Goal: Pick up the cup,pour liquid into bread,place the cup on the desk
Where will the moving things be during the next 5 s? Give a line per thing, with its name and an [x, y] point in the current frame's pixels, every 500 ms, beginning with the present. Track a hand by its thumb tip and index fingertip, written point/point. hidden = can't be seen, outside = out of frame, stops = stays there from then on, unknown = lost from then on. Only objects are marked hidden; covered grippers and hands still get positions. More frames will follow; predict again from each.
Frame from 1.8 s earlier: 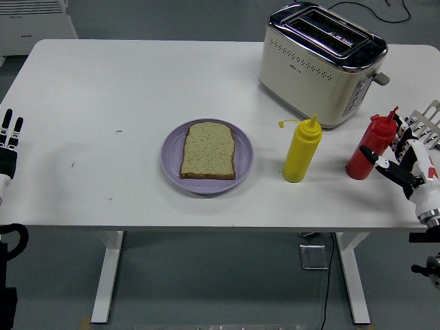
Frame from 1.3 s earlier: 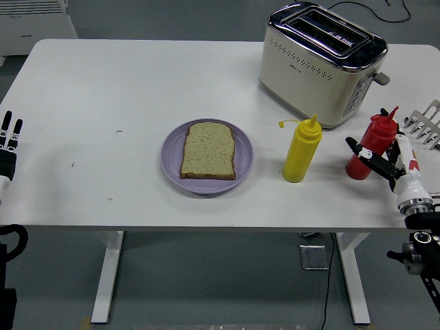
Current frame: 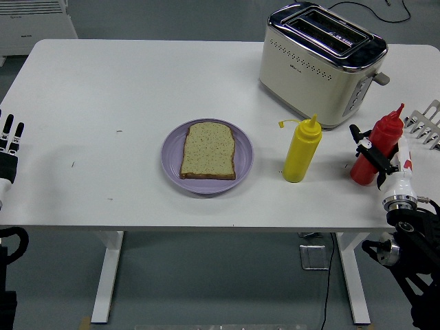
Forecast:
red squeeze bottle: [377, 148] [396, 123] [405, 63] [351, 10] [306, 12] [289, 18] [282, 20] [284, 14] [293, 15] [342, 6] [403, 37]
right robot hand: [351, 126]/[360, 135] [370, 100]/[380, 108] [373, 45]/[383, 47] [309, 12]/[318, 3] [282, 27]/[281, 6] [273, 35]/[268, 5] [269, 38]/[263, 2] [269, 32]/[265, 0] [274, 32]/[269, 7] [312, 10]/[314, 0] [373, 24]/[377, 20]

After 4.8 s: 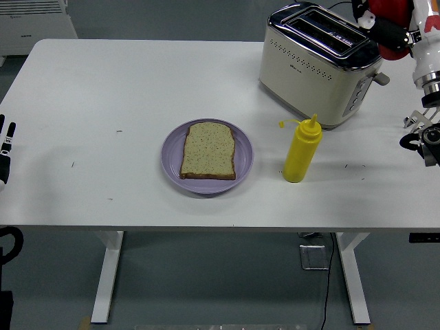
red squeeze bottle: [392, 14] [421, 72] [405, 112] [374, 134] [371, 140] [377, 144] [382, 147] [385, 151] [387, 154] stops
right robot hand: [355, 3]/[360, 0] [399, 55]/[403, 51] [382, 96]/[384, 91] [356, 115]/[358, 110] [354, 119]/[356, 113] [360, 126]/[362, 120] [365, 131]/[383, 118] [377, 139]/[408, 117] [388, 156]/[423, 122] outside outside

